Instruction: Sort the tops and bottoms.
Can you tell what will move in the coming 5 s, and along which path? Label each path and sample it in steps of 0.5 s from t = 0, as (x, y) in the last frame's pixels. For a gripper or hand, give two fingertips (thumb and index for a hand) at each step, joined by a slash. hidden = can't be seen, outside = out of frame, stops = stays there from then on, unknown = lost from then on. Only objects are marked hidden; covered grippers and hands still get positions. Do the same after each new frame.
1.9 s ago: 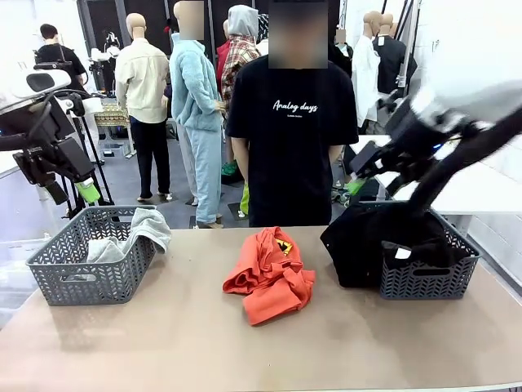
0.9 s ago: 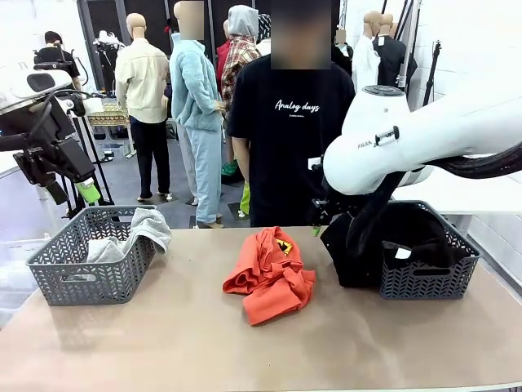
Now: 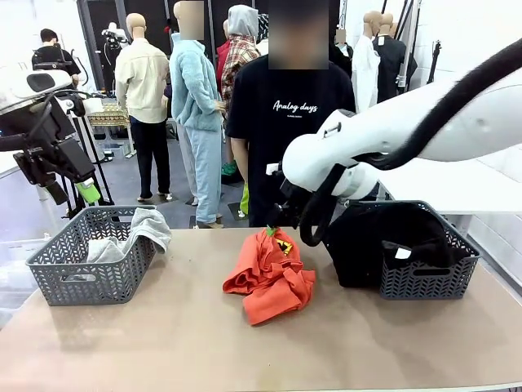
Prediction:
orange garment: (270, 276) (270, 276) (270, 277) (270, 278) (270, 278) (269, 279) (269, 280) (253, 238) (245, 200) (244, 195) (244, 196)
robot's right gripper: (293, 227)/(269, 234) (285, 233)/(263, 237) (285, 255)/(261, 262) (285, 263)/(262, 271) (278, 264)/(267, 268) (273, 266)/(268, 268) (271, 266)/(266, 268) (253, 221)/(248, 223) (245, 173)/(240, 176) stops

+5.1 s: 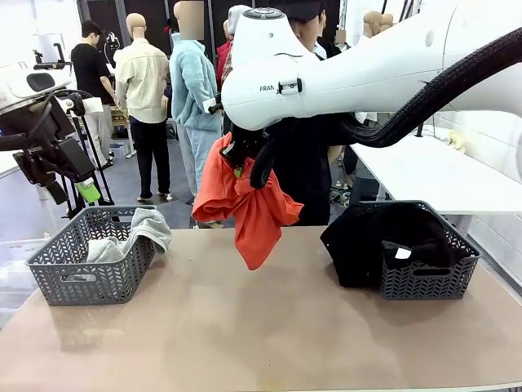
orange garment: (244, 196) (244, 196) (244, 196) (244, 196) (244, 196) (244, 196) (239, 195) (216, 188) (193, 181) (177, 175) (169, 172)
human hand: outside outside (176, 178)/(166, 180) (155, 174)/(143, 183) (133, 170)/(119, 184) (130, 170)/(117, 183) (130, 169)/(117, 182) stops
robot's left gripper: (94, 200)/(67, 202) (94, 200)/(67, 202) (94, 200)/(67, 202) (94, 200)/(67, 202) (94, 200)/(67, 202) (92, 199)/(65, 201) (47, 194)/(23, 191) (7, 186)/outside stops
robot's right gripper: (244, 171)/(239, 174) (244, 171)/(239, 174) (244, 171)/(239, 174) (244, 171)/(239, 174) (244, 171)/(239, 174) (244, 171)/(239, 174) (244, 171)/(239, 174) (244, 171)/(239, 174) (214, 171)/(209, 174) (168, 155)/(164, 159) (170, 155)/(166, 159)

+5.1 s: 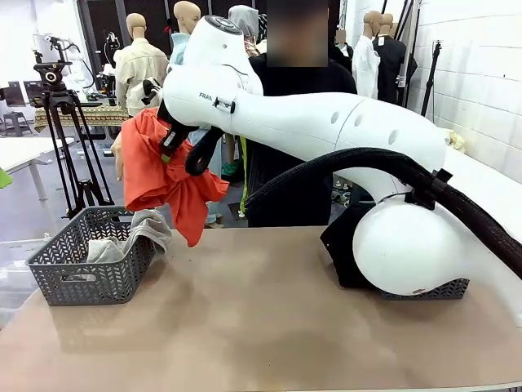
orange garment: (168, 171) (138, 172) (104, 167) (88, 156) (87, 163) (106, 189) (111, 196) (108, 194) (102, 199) (98, 210) (93, 221)
robot's right gripper: (171, 155)/(167, 159) (144, 153)/(141, 158) (117, 160)/(115, 165) (96, 139)/(95, 146) (101, 155)/(101, 162) (117, 182)/(116, 188) (123, 191)/(121, 196) (122, 190)/(121, 196) (106, 184)/(104, 190) (108, 203)/(107, 209) (109, 219)/(108, 227)

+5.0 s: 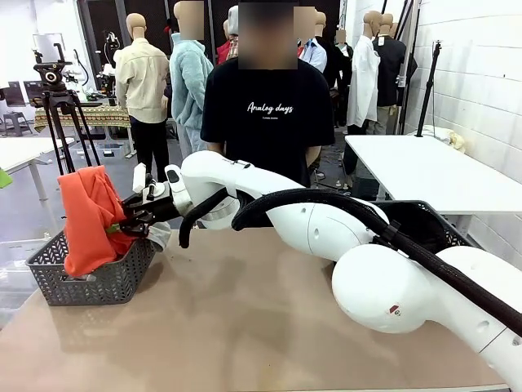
orange garment: (93, 221) (90, 220) (75, 234) (72, 237) stops
robot's right gripper: (109, 219)/(108, 227) (115, 207)/(113, 229) (122, 184)/(118, 213) (123, 176)/(118, 204) (123, 176)/(118, 204) (123, 176)/(118, 204) (123, 176)/(118, 204) (123, 176)/(118, 204) (122, 144)/(113, 171) (181, 70)/(162, 93) (247, 50)/(217, 69)

